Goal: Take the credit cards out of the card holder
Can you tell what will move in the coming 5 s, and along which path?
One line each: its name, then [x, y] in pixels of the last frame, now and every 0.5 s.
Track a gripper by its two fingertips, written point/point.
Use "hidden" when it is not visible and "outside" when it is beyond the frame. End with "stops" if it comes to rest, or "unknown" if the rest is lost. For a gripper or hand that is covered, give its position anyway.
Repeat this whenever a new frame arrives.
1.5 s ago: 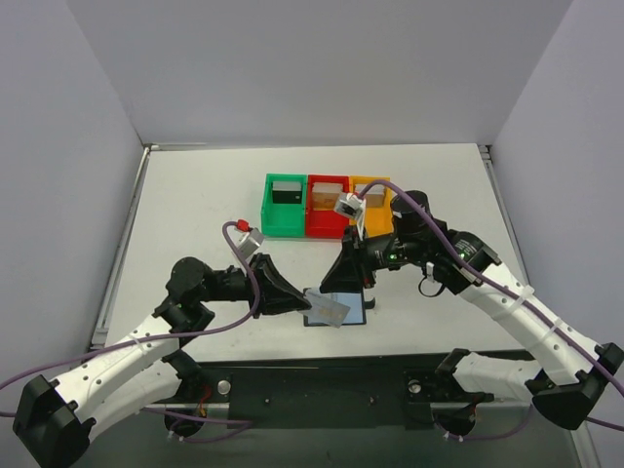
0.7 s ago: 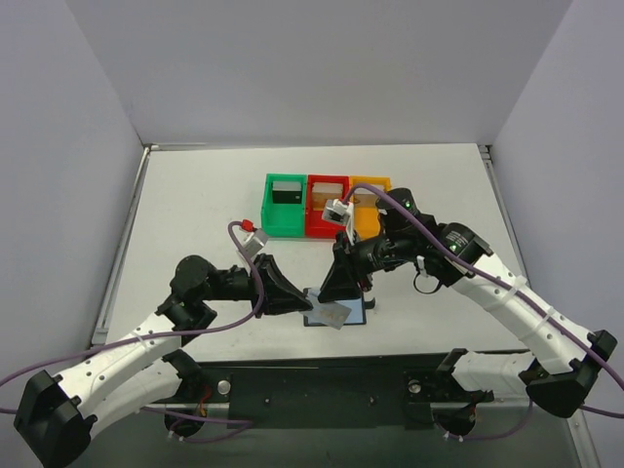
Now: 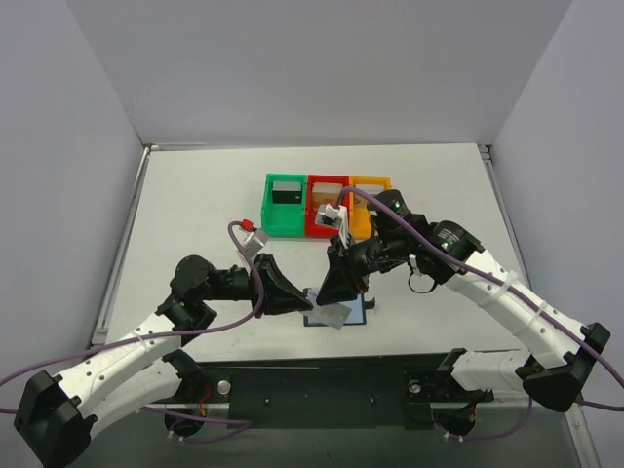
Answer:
silver credit card: [329, 309] [343, 278] [358, 248] [365, 223] [368, 203] [369, 192] [369, 195] [369, 196] [369, 196] hidden hidden
robot's left gripper: [312, 304]/[312, 304] [310, 294]/[309, 305] [283, 278]/[286, 288] [289, 280]/[292, 287] [291, 284]/[294, 290] [291, 287]/[295, 292] stops
robot's right gripper: [317, 302]/[318, 299] [323, 292]/[323, 292] [337, 255]/[337, 255] [370, 210]/[370, 210] [364, 194]/[364, 194] [364, 188]/[364, 188] [364, 198]/[364, 198] [360, 209]/[360, 209] [361, 207]/[361, 207] [359, 203]/[359, 203] [359, 198]/[359, 198]

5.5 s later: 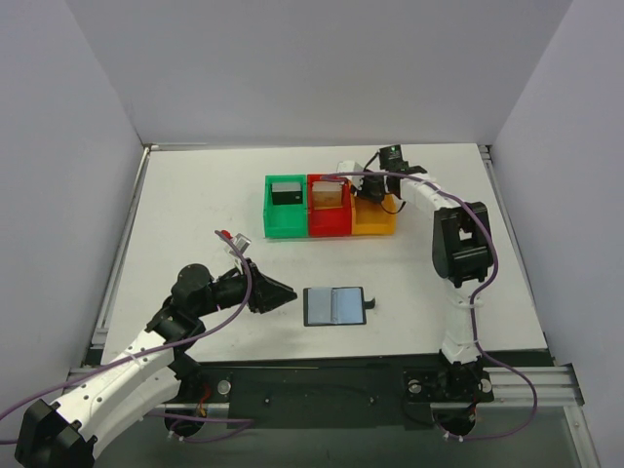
robot's left gripper: [293, 289]/[297, 293] [293, 289]/[297, 293] [293, 289]/[297, 293] [292, 289]/[297, 293] [288, 286]/[295, 289] [265, 282]/[282, 278] [286, 311]/[304, 309] [292, 304]/[299, 302] [300, 308]/[301, 308] stops
robot's right gripper: [360, 195]/[361, 193] [363, 188]/[364, 186] [362, 180]/[363, 177] [361, 171]/[362, 168] [334, 156]/[350, 140] [327, 247]/[355, 241] [336, 293]/[367, 286] [329, 305]/[352, 297] [310, 311]/[331, 302] [315, 313]/[330, 308] [327, 311]/[332, 309]

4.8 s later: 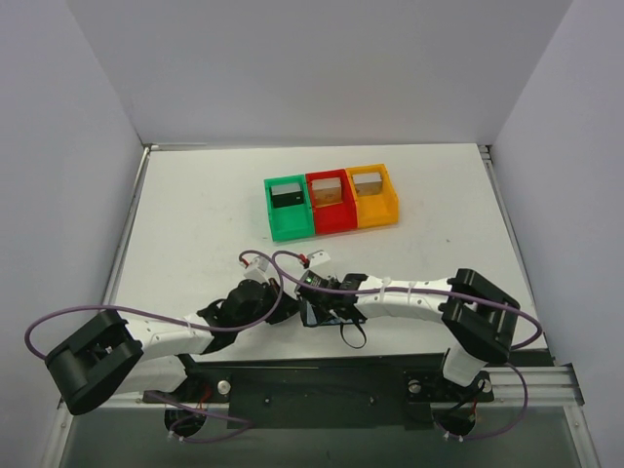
robot's right gripper: [322, 311]/[329, 308] [322, 312]/[346, 304] [316, 312]/[341, 304] [317, 312]/[341, 305] [332, 310]/[355, 305] [321, 297]/[348, 291] [314, 307]/[338, 299] [313, 306]/[335, 299] [324, 302]/[335, 299] [343, 304]/[358, 301] [347, 296]/[364, 293]

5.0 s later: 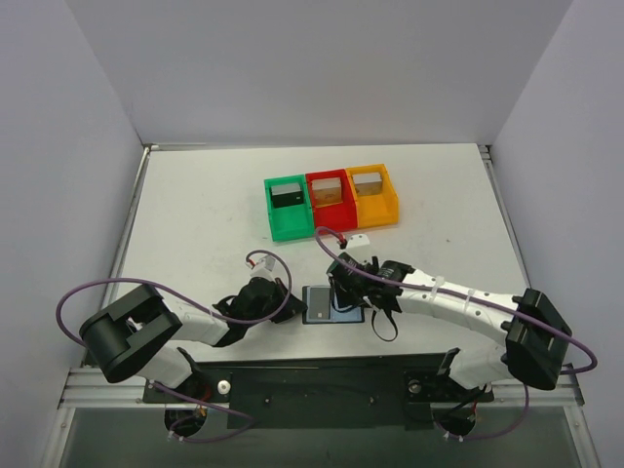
robot's right gripper: [346, 296]/[363, 293] [320, 307]/[329, 307] [319, 302]/[328, 304] stops

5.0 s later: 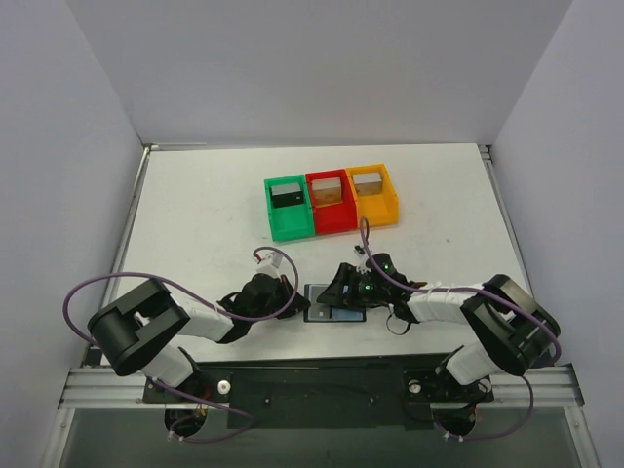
black credit card: [320, 302] [321, 301] [321, 300] [321, 300] [321, 302] [324, 305] [325, 305] [326, 305] [327, 306] [335, 307] [345, 308]
robot's right gripper: [318, 300]/[329, 305] [324, 302]/[329, 305] [329, 307]/[329, 307] [329, 307]/[329, 307] [330, 310]/[330, 310] [331, 312]/[334, 313] [324, 306]/[332, 310] [330, 306]/[332, 307] [332, 306]/[332, 306] [337, 308]/[337, 308] [350, 308]/[350, 308]

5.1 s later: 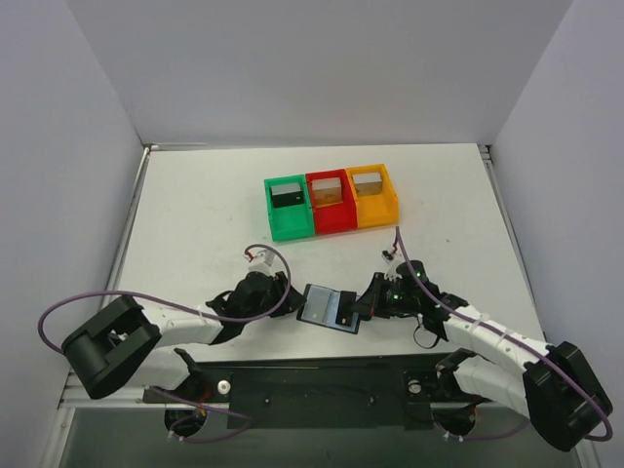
black credit card: [346, 308] [342, 314] [332, 333] [331, 340] [324, 341] [323, 340] [321, 331] [319, 319] stops
robot's left gripper: [295, 301]/[306, 298] [285, 269]/[297, 269] [301, 281]/[303, 290] [310, 309]/[306, 324] [317, 316]/[317, 328] [318, 328]/[318, 329] [314, 322]/[314, 322] [309, 310]/[309, 310] stops
robot's right gripper: [352, 308]/[352, 308] [345, 294]/[345, 294] [338, 329]/[338, 329] [338, 335]/[338, 335] [329, 338]/[329, 338] [329, 336]/[329, 336] [322, 323]/[327, 316] [313, 307]/[316, 304] [313, 304]/[316, 300] [315, 308]/[318, 306] [318, 309]/[320, 307]

